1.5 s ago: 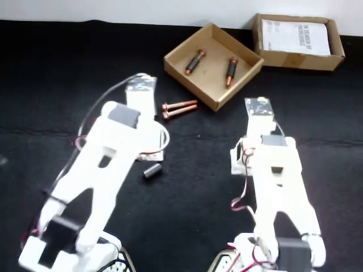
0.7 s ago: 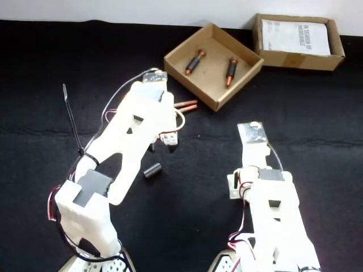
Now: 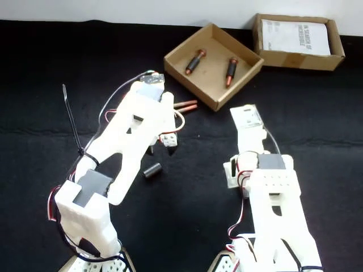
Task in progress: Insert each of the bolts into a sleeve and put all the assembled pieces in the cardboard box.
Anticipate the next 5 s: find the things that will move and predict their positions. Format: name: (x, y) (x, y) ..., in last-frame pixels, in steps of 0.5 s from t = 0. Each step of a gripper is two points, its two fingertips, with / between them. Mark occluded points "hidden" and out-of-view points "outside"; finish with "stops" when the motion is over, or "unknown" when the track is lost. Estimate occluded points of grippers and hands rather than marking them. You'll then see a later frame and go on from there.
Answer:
copper bolt: (179, 112) (179, 112) (179, 112) (179, 112) (179, 112) (179, 112) (179, 110) (178, 107) (177, 105) (174, 109) (180, 121)
copper bolt: (179, 105) (179, 105) (179, 105) (179, 105) (179, 105) (179, 105) (178, 103) (178, 101) (177, 98) (178, 96) hidden
left gripper: (151, 155)/(171, 155) (150, 157)/(169, 157) (149, 159)/(168, 158) (151, 155)/(169, 154) (158, 140)/(175, 137) (165, 125)/(181, 120) (166, 120)/(180, 113) (165, 119)/(176, 110) (163, 117)/(173, 107) (165, 114)/(172, 107) (177, 118)/(183, 117)
right gripper: (236, 175)/(246, 174) (235, 180)/(244, 179) (233, 186)/(243, 185) (233, 188)/(243, 187) (234, 185)/(244, 184) (235, 183)/(245, 182) (235, 181)/(245, 180) (235, 179)/(245, 178) (235, 177)/(244, 177) (235, 177)/(244, 177) (234, 167)/(244, 167)

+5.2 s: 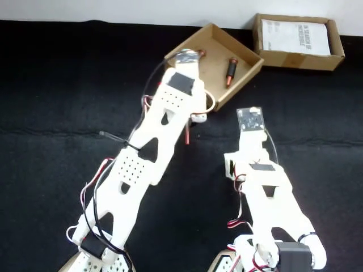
copper bolt: (188, 128) (185, 103) hidden (170, 95) (167, 129) (185, 122) (195, 114) (194, 99) (210, 108) (207, 108) (205, 105)
dark metal sleeve: hidden (229, 128) (231, 115) (235, 106) (225, 127) (224, 143) (223, 137) (214, 134) (206, 139) stops
left gripper: (185, 122)/(192, 122) (183, 97)/(190, 98) (177, 67)/(184, 69) (164, 93)/(172, 96) (163, 124)/(171, 128) (182, 116)/(190, 120) (191, 108)/(201, 112) (186, 93)/(198, 95) (205, 103)/(217, 106) (203, 101)/(214, 105) (201, 97)/(211, 100)
right gripper: (233, 159)/(243, 158) (225, 129)/(236, 130) (225, 109)/(237, 110) (227, 98)/(241, 98) (216, 119)/(232, 119) (215, 136)/(230, 136) (215, 130)/(230, 130) (206, 126)/(220, 126) (199, 132)/(214, 132) (199, 131)/(213, 131) (198, 131)/(211, 130)

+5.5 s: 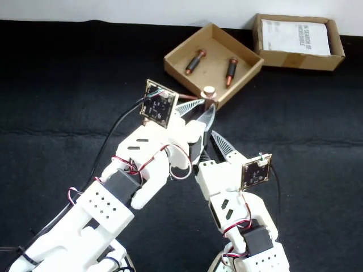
copper bolt: (207, 109) (205, 117) (203, 133) (206, 139) (209, 144) (207, 132) (209, 95) (228, 63) hidden hidden hidden
dark metal sleeve: (206, 138) (205, 138) (204, 138) (206, 143) (209, 147) (207, 134) hidden hidden hidden hidden hidden
left gripper: (204, 101)/(214, 105) (202, 111)/(212, 114) (196, 125)/(231, 139) (165, 120)/(187, 129) (135, 115)/(144, 118) (108, 128)/(112, 129) (90, 137)/(94, 138) (90, 147)/(94, 148) stops
right gripper: (199, 131)/(213, 131) (199, 131)/(212, 131) (197, 131)/(210, 130) (199, 135)/(213, 134) (201, 139)/(216, 138) (198, 128)/(214, 126) (201, 94)/(215, 93) (223, 61)/(234, 62) (212, 64)/(221, 65) (211, 60)/(224, 61) (199, 68)/(215, 66)

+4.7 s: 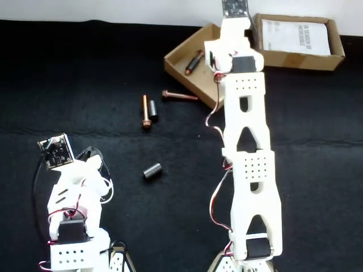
left gripper: (90, 147)/(94, 148) (90, 147)/(94, 148) (89, 147)/(94, 148) (83, 148)/(88, 148) (68, 151)/(73, 151) (50, 158)/(55, 157) (29, 170)/(33, 169) (8, 182)/(12, 180) (10, 182)/(14, 179) (41, 177)/(45, 175) (57, 177)/(61, 176)
right gripper: (210, 59)/(226, 59) (191, 74)/(207, 71) (162, 112)/(174, 104) (147, 143)/(153, 130) (152, 165)/(152, 149) (155, 177)/(150, 161) (154, 175)/(150, 162) (153, 173)/(149, 164) (154, 163)/(150, 154) (171, 109)/(178, 100) (242, 102)/(254, 100)

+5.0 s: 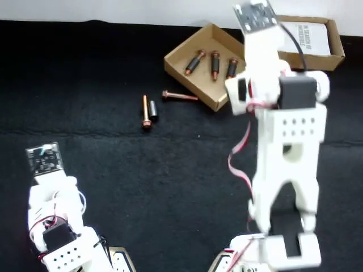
copper bolt: (146, 112) (146, 112) (146, 112) (146, 112) (146, 112) (146, 112) (146, 112) (146, 112) (146, 112) (153, 101) hidden
dark metal sleeve: (153, 110) (153, 110) (153, 110) (153, 110) (153, 110) (153, 110) (153, 110) (153, 110) (153, 110) (162, 103) (164, 103)
left gripper: (57, 177)/(61, 176) (67, 189)/(72, 188) (86, 164)/(96, 165) (92, 122)/(107, 123) (118, 104)/(126, 114) (128, 104)/(133, 116) (138, 105)/(141, 117) (143, 109)/(145, 122) (140, 107)/(145, 118) (147, 96)/(151, 105) (132, 96)/(137, 102)
right gripper: (242, 102)/(254, 100) (244, 178)/(256, 175) (254, 189)/(265, 189) (280, 184)/(292, 186) (293, 182)/(303, 186) (297, 184)/(307, 188) (301, 185)/(311, 189) (310, 192)/(321, 196) stops

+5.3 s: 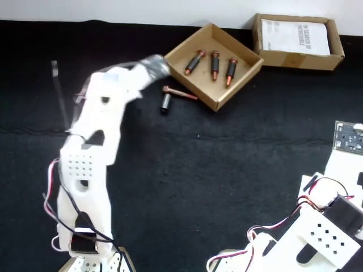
left gripper: (123, 96)/(128, 101) (100, 103)/(108, 100) (104, 103)/(115, 97) (99, 98)/(111, 93) (87, 93)/(103, 89) (84, 91)/(101, 88) (89, 88)/(103, 95) (89, 90)/(104, 96) (88, 93)/(102, 94) (86, 96)/(96, 90) (85, 100)/(90, 86)
right gripper: (309, 189)/(319, 192) (291, 184)/(302, 185) (272, 188)/(283, 187) (270, 192)/(281, 191) (269, 194)/(280, 193) (269, 195)/(280, 194) stops

